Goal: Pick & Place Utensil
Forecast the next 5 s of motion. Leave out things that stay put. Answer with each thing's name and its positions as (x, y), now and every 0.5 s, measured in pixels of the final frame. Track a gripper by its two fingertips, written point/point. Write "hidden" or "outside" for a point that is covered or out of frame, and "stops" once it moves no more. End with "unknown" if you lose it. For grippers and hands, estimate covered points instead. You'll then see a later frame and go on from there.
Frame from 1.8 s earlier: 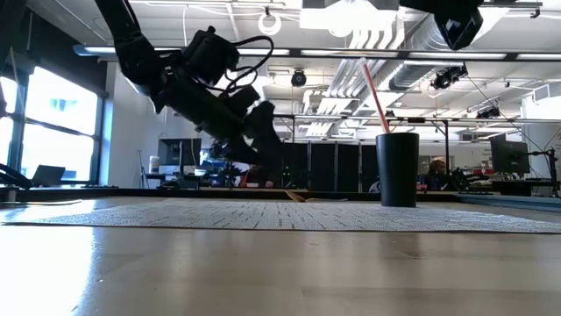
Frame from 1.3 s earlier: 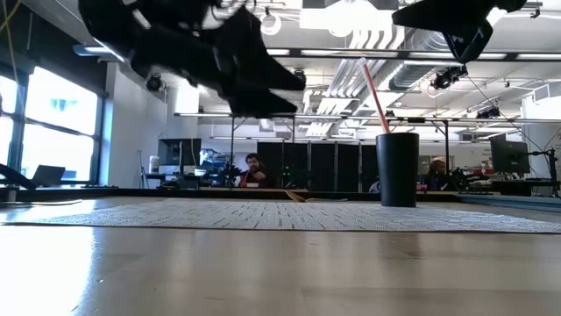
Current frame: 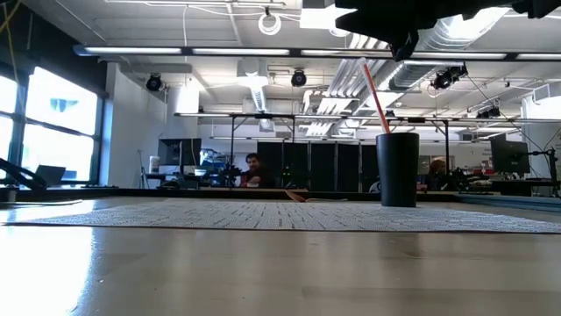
dark bowl: hidden hidden hidden hidden hidden hidden hidden hidden hidden (38, 97) (137, 92)
robot's left gripper: outside outside outside outside outside outside outside outside outside (5, 131)/(4, 131) (152, 125)/(152, 125)

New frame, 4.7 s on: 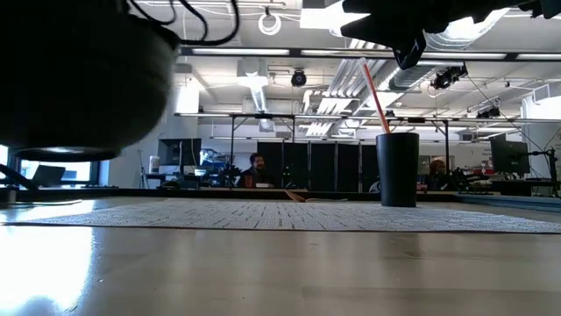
dark bowl: (63, 86) (187, 97) (239, 119) (282, 146) (302, 161) (301, 173) (296, 175) (291, 178) (291, 180) (295, 176) (288, 180)
robot's left gripper: (85, 130)/(85, 130) (178, 128)/(178, 128) (242, 138)/(242, 138) (260, 163)/(261, 163) (274, 177)/(275, 177) (267, 182)/(268, 181) (267, 179)/(268, 179) (264, 180)/(265, 180) (264, 184)/(265, 183) stops
robot's right gripper: (344, 9)/(342, 29) (344, 7)/(342, 27) outside/(344, 20) outside outside outside/(361, 0) stops

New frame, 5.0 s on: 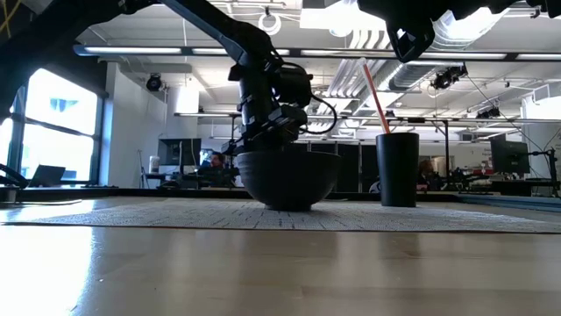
teal utensil: (31, 204) (31, 204) (31, 204) (31, 204) (31, 204) (31, 204) (31, 204) (31, 204) (31, 204) (69, 204) (90, 203)
robot's left gripper: (260, 184)/(269, 181) (262, 169)/(271, 165) (262, 112)/(270, 106) (247, 66)/(253, 62) (233, 75)/(238, 72) (147, 112)/(154, 113) (40, 170)/(48, 173) (9, 200)/(18, 203) (7, 205)/(12, 207) (68, 203)/(71, 204) (94, 203)/(97, 203)
robot's right gripper: outside/(361, 2) outside/(362, 2) outside/(365, 15) outside/(368, 23) outside/(368, 23) outside outside outside/(343, 4) stops

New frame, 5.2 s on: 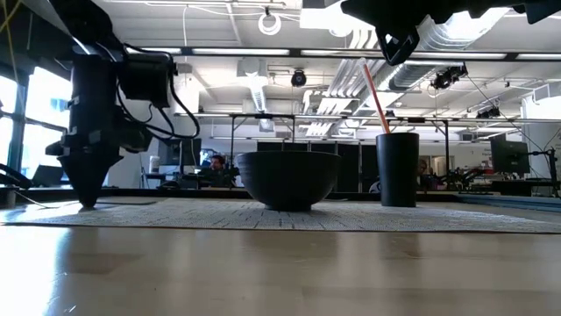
teal utensil: (88, 203) (88, 203) (90, 203) (91, 203) (91, 203) (132, 180) (233, 124) (291, 147) (299, 162) (303, 171) (303, 171)
robot's left gripper: (87, 204)/(89, 205) (84, 208)/(85, 209) (102, 191)/(103, 192) (92, 203)/(94, 204) (89, 212)/(90, 213) (110, 193)/(110, 193) (234, 126)/(234, 126) (290, 139)/(290, 139) (299, 171)/(299, 171) (298, 177)/(306, 176) (309, 132)/(320, 129)
robot's right gripper: outside/(344, 6) outside/(344, 6) outside/(344, 9) outside/(346, 14) outside/(347, 16) outside/(347, 19) outside/(346, 20) outside/(346, 21) outside/(347, 24) stops

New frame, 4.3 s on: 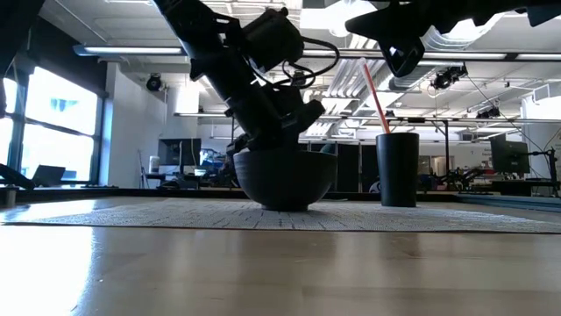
robot's left gripper: (298, 179)/(302, 178) (316, 150)/(328, 145) (289, 141)/(299, 139) (307, 160)/(315, 157) (299, 172)/(307, 168) (291, 170)/(297, 167) (292, 176)/(296, 174) (284, 187)/(284, 189) (287, 193)/(284, 198) (293, 192)/(288, 197) (296, 191)/(292, 196)
robot's right gripper: outside/(347, 24) outside/(349, 24) outside/(349, 26) (354, 2)/(346, 29) (356, 0)/(347, 28) (321, 56)/(322, 71) (312, 49)/(315, 61) (318, 52)/(321, 63) (319, 62)/(323, 73) (321, 68)/(325, 78) (321, 69)/(325, 79)

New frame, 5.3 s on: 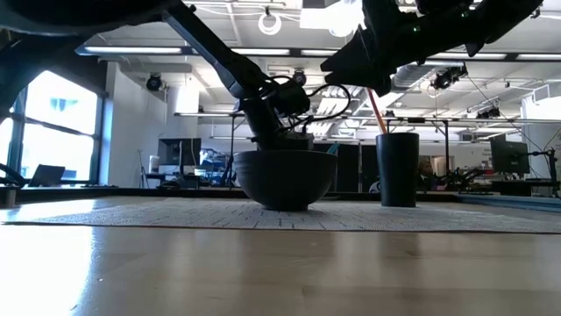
wooden spoon: (303, 197) (298, 194) (262, 187) (222, 183) (183, 189) (165, 194) (152, 199) (165, 199) (172, 198) stops
robot's left gripper: (292, 195)/(291, 196) (281, 195)/(280, 196) (254, 177)/(254, 177) (205, 172)/(205, 172) (145, 176)/(145, 176) (128, 197)/(128, 197) (125, 190)/(113, 198) (140, 189)/(137, 197) (161, 162)/(163, 165) (175, 187)/(185, 190) (176, 197)/(188, 200)
robot's right gripper: (321, 69)/(325, 79) (322, 71)/(326, 81) (321, 69)/(325, 80) (324, 51)/(325, 67) outside/(335, 24) outside/(335, 23) (337, 2)/(335, 25) (338, 4)/(335, 27) stops

